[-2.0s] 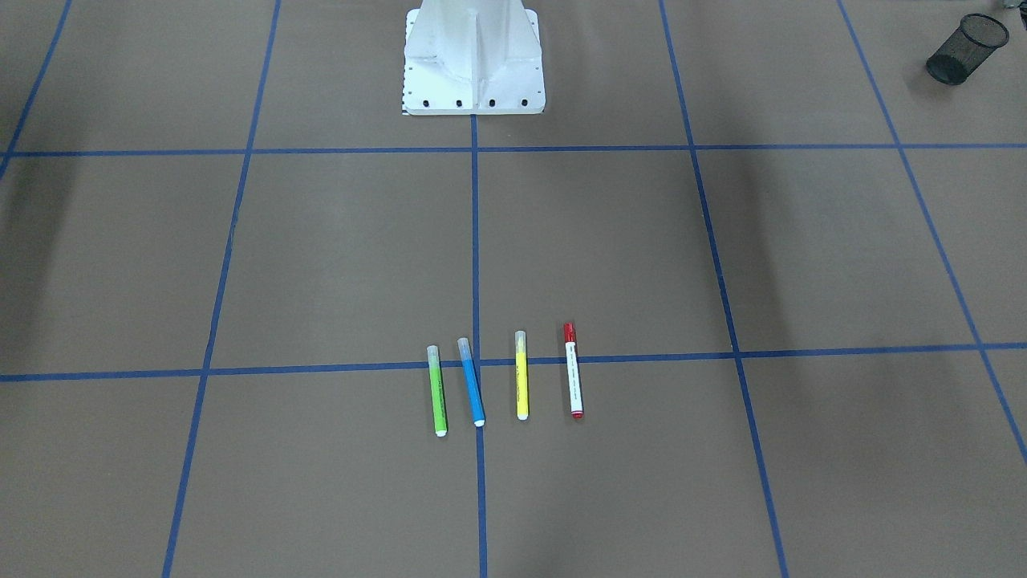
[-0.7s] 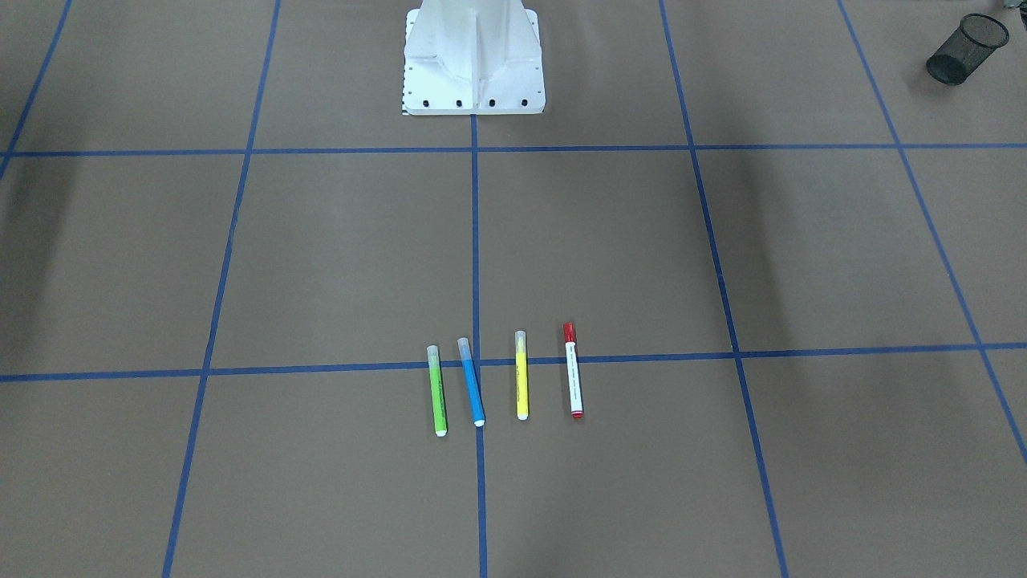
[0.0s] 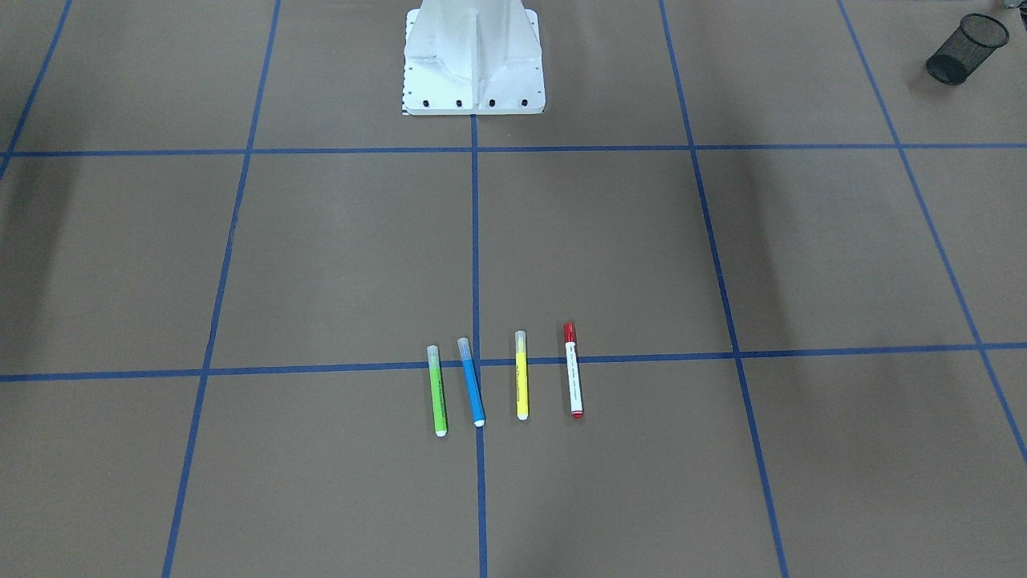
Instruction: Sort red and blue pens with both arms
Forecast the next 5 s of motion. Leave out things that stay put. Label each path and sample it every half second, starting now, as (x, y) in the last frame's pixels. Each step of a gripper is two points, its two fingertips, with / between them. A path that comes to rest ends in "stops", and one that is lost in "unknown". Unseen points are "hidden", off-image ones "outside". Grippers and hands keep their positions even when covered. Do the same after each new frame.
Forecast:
robot's left gripper: outside outside outside outside outside/(995, 289) (935, 345)/(863, 324) (811, 366)/(742, 347) (682, 341)/(619, 330) (614, 343)/(556, 338) (593, 346)/(550, 342) (583, 343)/(554, 340)
robot's right gripper: outside outside outside outside outside (9, 288)/outside (130, 289)/(60, 312) (227, 299)/(159, 318) (273, 299)/(207, 314) (287, 297)/(221, 314) (288, 297)/(222, 314)

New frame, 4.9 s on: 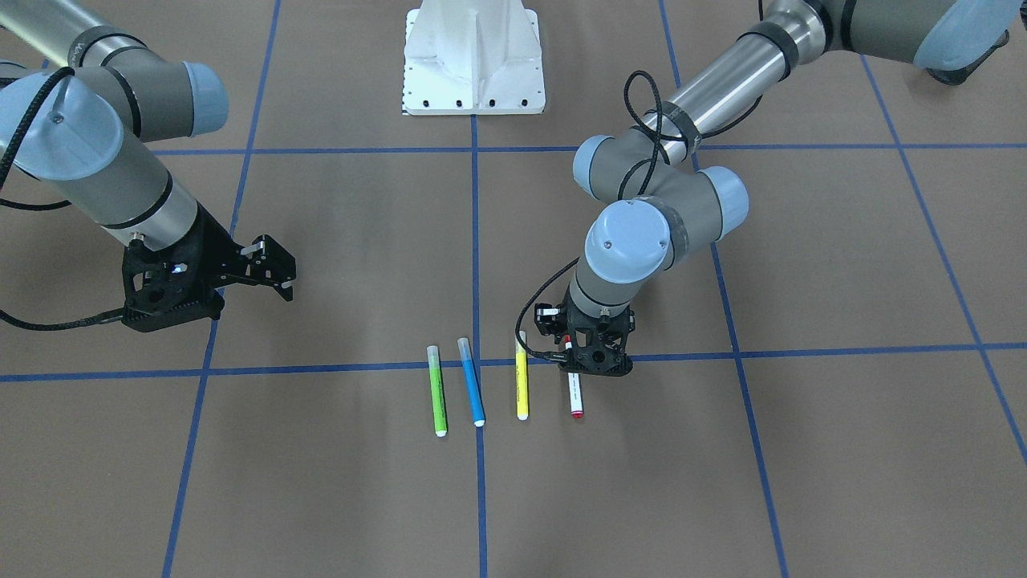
red-capped white marker: (573, 369) (571, 369) (569, 368) (566, 367) (585, 379) (619, 399) (640, 408) (652, 413) stops
robot's left gripper: (584, 343)/(553, 340) (580, 342)/(555, 340) (574, 339)/(554, 336) (566, 335)/(556, 333) (596, 348)/(586, 348) (613, 358)/(602, 358) (629, 366)/(618, 366) (649, 371)/(638, 371) stops
robot's right gripper: (288, 297)/(222, 314) (288, 297)/(222, 314) (288, 297)/(222, 314) (289, 296)/(224, 314) (320, 298)/(254, 318) (418, 325)/(352, 342) (488, 347)/(425, 358) (494, 349)/(437, 359) (487, 352)/(439, 360) (481, 353)/(443, 359) (482, 353)/(455, 358)

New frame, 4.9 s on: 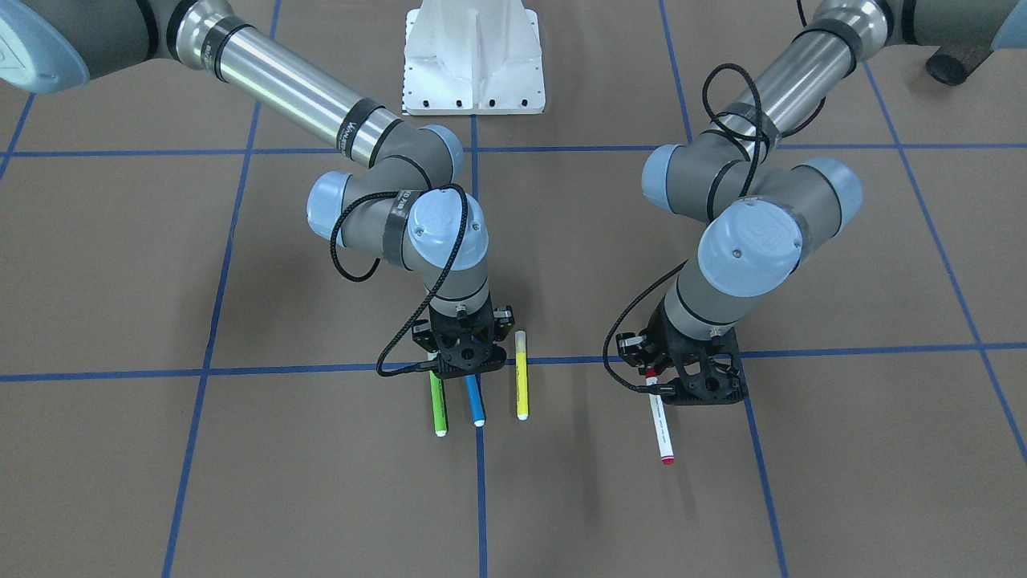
red-capped white marker: (658, 414) (658, 414) (668, 416) (760, 436) (853, 455) hidden hidden hidden hidden hidden hidden
blue pen: (472, 382) (472, 382) (463, 391) (362, 413) (262, 435) hidden hidden hidden hidden hidden hidden
robot's left gripper: (650, 371)/(639, 371) (651, 371)/(639, 372) (652, 371)/(640, 372) (686, 377)/(675, 378) (829, 402)/(817, 404) (1021, 411)/(1005, 411) outside outside outside outside outside
robot's right gripper: (484, 352)/(452, 358) (476, 357)/(461, 359) (476, 363)/(465, 365) (437, 363)/(425, 364) (270, 392)/(256, 393) (14, 424)/outside outside outside outside outside outside

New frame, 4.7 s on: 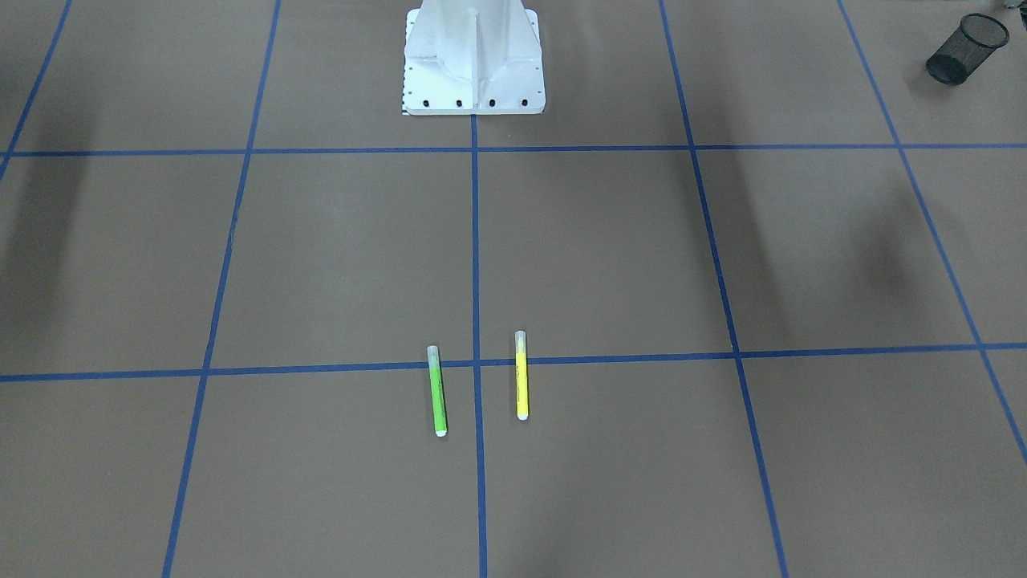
red-capped white marker: hidden hidden hidden (1017, 5) (1001, 3) (994, 6) (987, 10) (979, 21) (969, 40) (964, 48) (964, 48)
robot's left gripper: outside outside outside outside outside outside outside outside outside/(1007, 9) outside outside

